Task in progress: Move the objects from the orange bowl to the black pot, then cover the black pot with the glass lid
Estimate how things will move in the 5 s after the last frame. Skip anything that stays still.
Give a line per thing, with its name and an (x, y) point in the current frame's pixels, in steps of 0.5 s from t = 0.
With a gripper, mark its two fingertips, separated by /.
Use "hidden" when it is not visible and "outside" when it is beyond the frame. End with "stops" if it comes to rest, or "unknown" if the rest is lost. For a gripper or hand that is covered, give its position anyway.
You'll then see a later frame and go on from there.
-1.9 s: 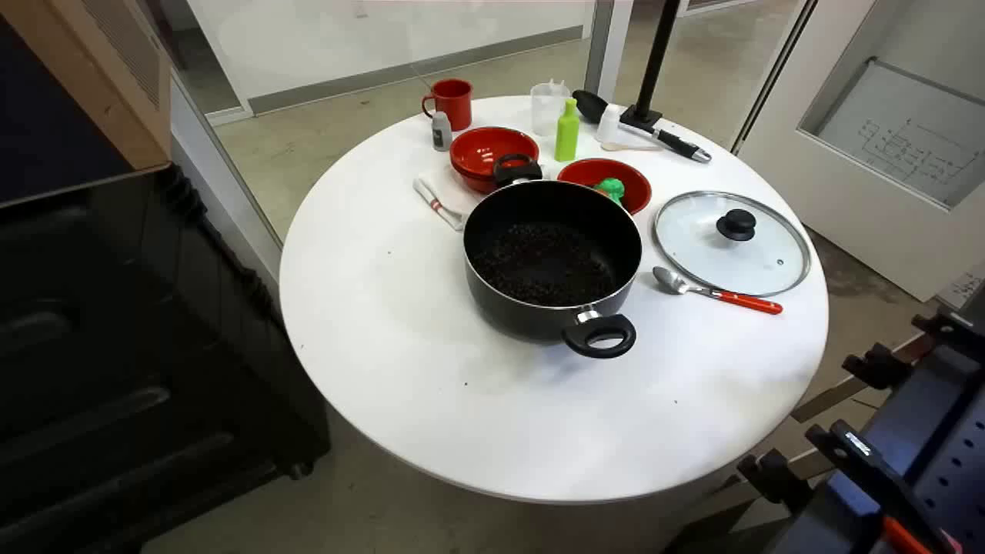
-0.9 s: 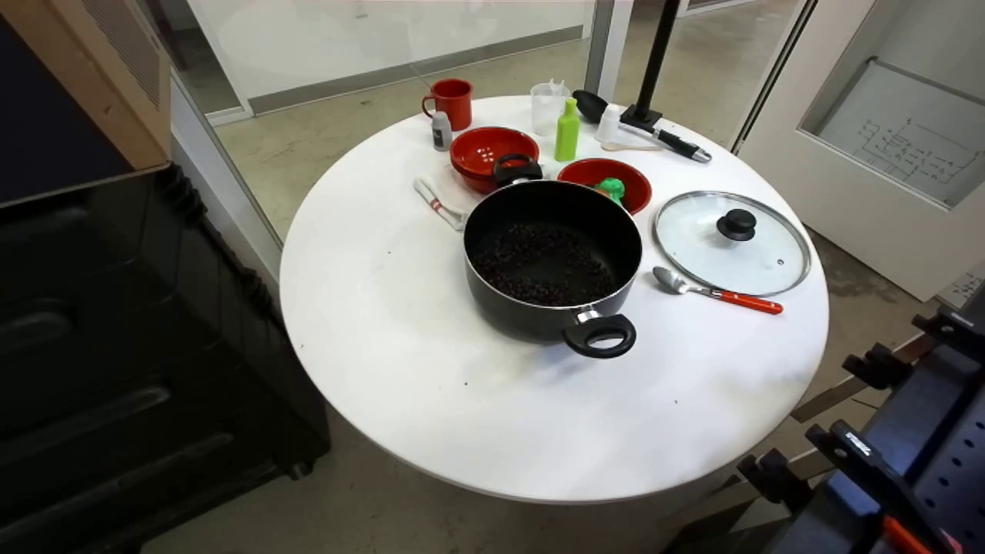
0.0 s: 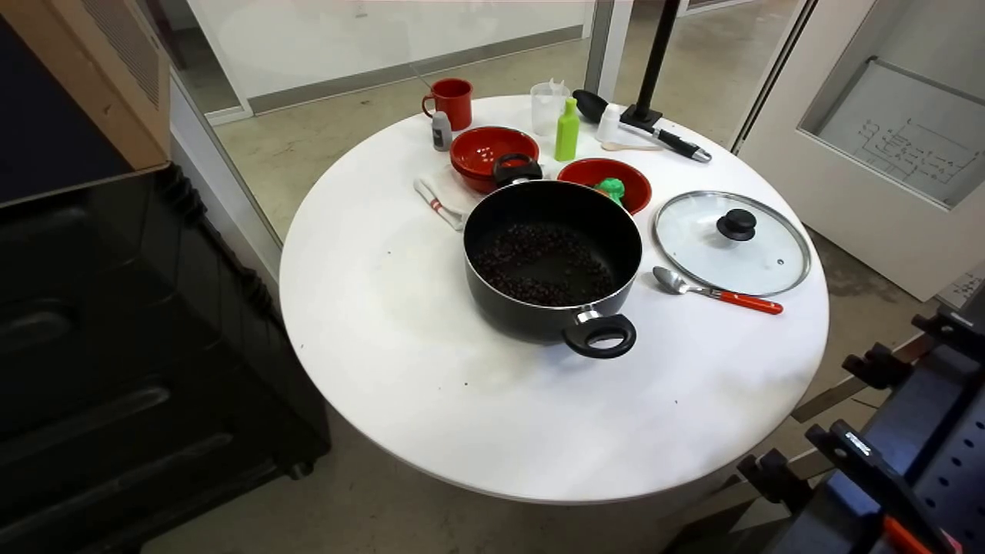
gripper: outside outside (679, 54)/(641, 100) (661, 120)/(623, 154) (638, 149)/(597, 170) (623, 159)/(581, 175) (611, 169)/(570, 184) (608, 180)/(567, 196) (616, 185)/(575, 202) (626, 191)/(590, 207) (620, 196)/(605, 202)

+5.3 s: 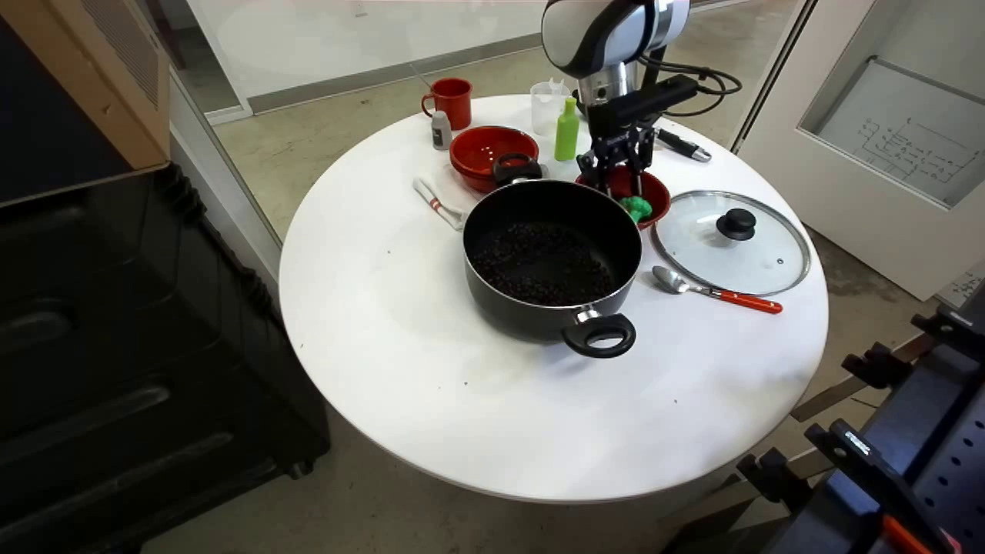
green toy broccoli: (634, 208) (634, 203) (636, 203) hidden hidden (631, 197) (620, 173) (608, 146) (596, 120) (572, 168) (551, 212)
gripper: (638, 196)/(612, 207) (654, 187)/(614, 209) (646, 192)/(607, 215) (642, 203)/(612, 220) (641, 205)/(619, 217) (645, 194)/(622, 206) (640, 167)/(616, 177) (617, 150)/(592, 162) (610, 108)/(581, 123) (583, 142)/(559, 163) (559, 198)/(539, 221)

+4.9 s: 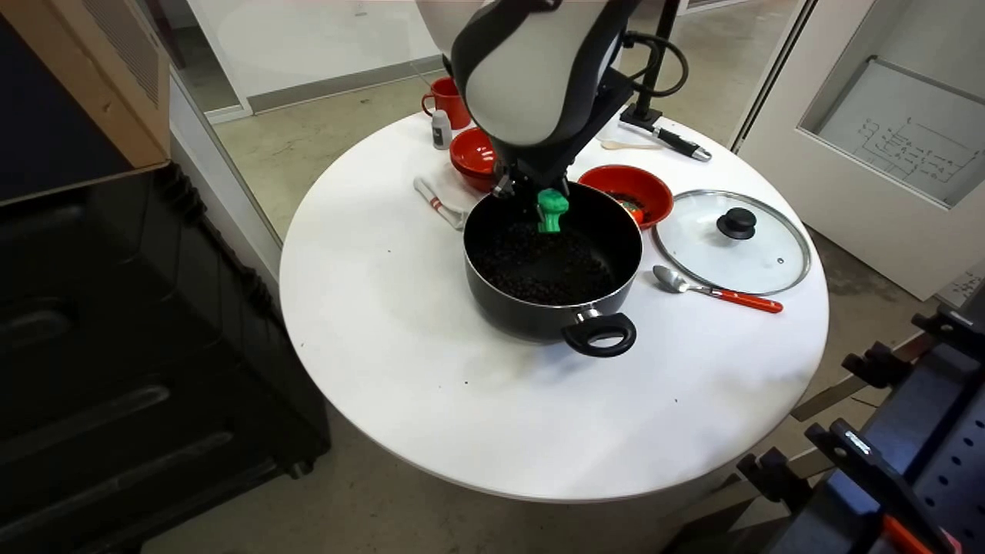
green toy broccoli: (551, 209) (550, 227) stops
gripper: (560, 194)/(540, 217) (558, 213)/(542, 235) (565, 217)/(546, 249) (573, 206)/(551, 249) (597, 159)/(579, 202) (648, 100)/(627, 139) (656, 118)/(622, 142) (637, 144)/(600, 162) (641, 164)/(602, 180) (643, 181)/(604, 197) (649, 189)/(610, 204)

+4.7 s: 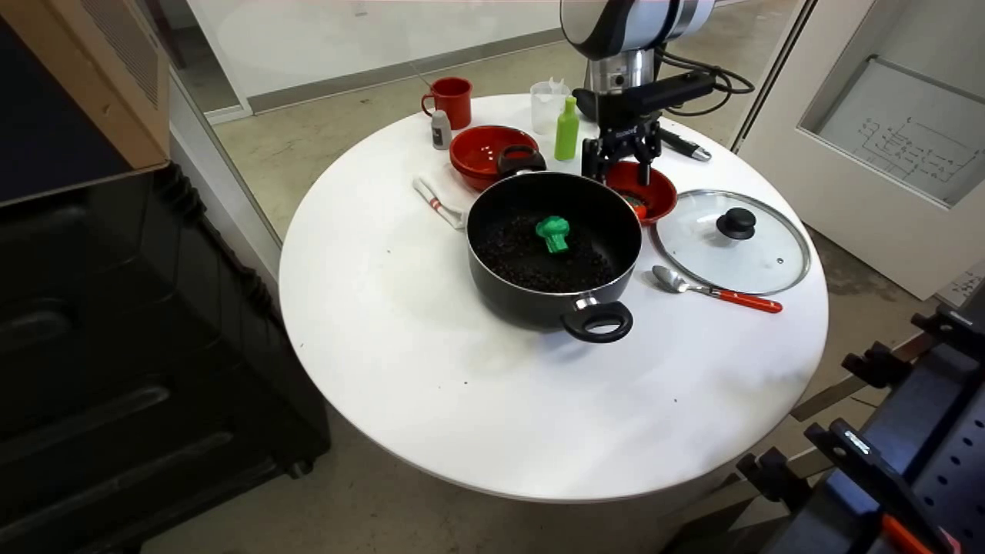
green toy broccoli: (554, 234) (554, 234) (554, 234) (554, 234) (554, 234) (554, 234) (554, 234) (554, 234) hidden (585, 234) (585, 234)
red toy tomato: (631, 211) (631, 211) (633, 209) (631, 206) (613, 184) (594, 162) (569, 162) (546, 212) (552, 239) stops
gripper: (644, 187)/(606, 202) (654, 191)/(614, 206) (651, 204)/(617, 218) (643, 207)/(617, 218) (634, 166)/(607, 176) (618, 112)/(592, 129) (571, 152)/(551, 181) (546, 199)/(529, 230) (559, 232)/(545, 261) (560, 229)/(541, 272) (571, 207)/(551, 251)

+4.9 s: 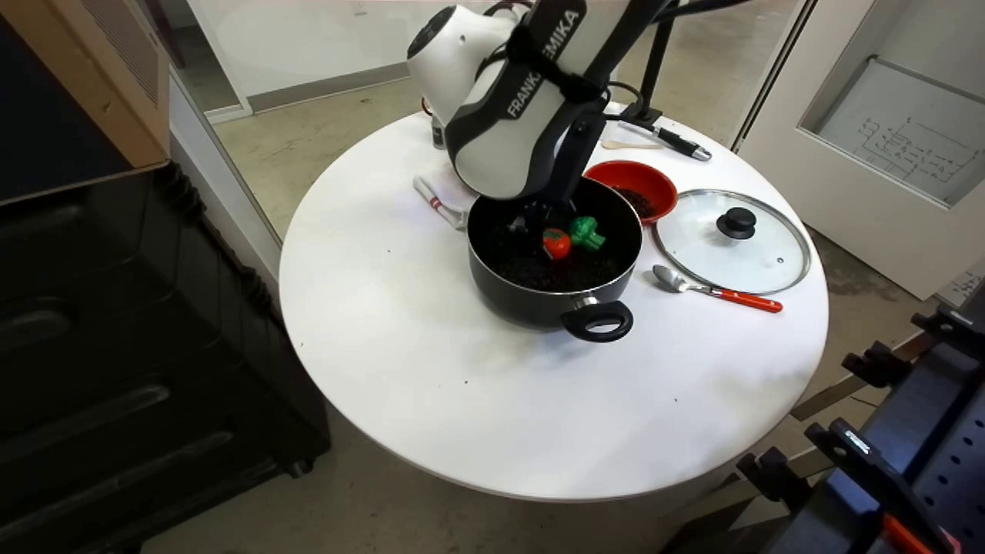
gripper: (569, 214)/(549, 258) (591, 154)/(570, 199) (647, 118)/(626, 162) (718, 99)/(697, 141) (742, 119)/(721, 157) (733, 142)/(721, 180) (740, 146)/(737, 182) (732, 163)/(739, 196) (733, 173)/(747, 204) (725, 182)/(743, 213) (724, 199)/(745, 229)

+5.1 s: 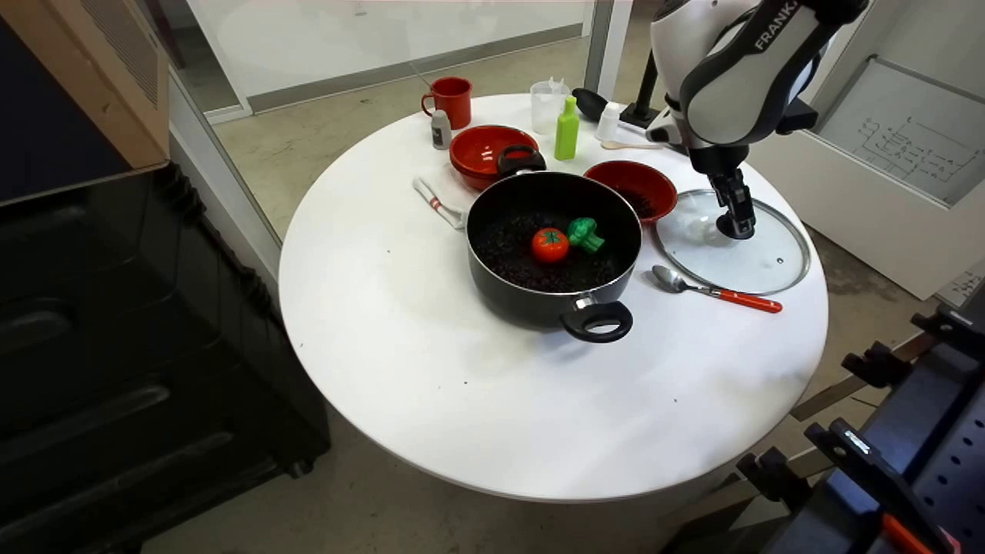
glass lid with black knob: (733, 242) (731, 238) (733, 237) (749, 195) (766, 153) (773, 102) (724, 54) (662, 53) (611, 108) (586, 159) (574, 191)
gripper: (726, 204)/(744, 230) (732, 210)/(741, 226) (734, 208)/(743, 225) (744, 192)/(750, 209) (765, 147)/(770, 165) (782, 64)/(783, 84) (736, 3)/(734, 24) outside/(653, 8) (612, 71)/(603, 90) (584, 126)/(578, 145) (573, 160)/(572, 181)

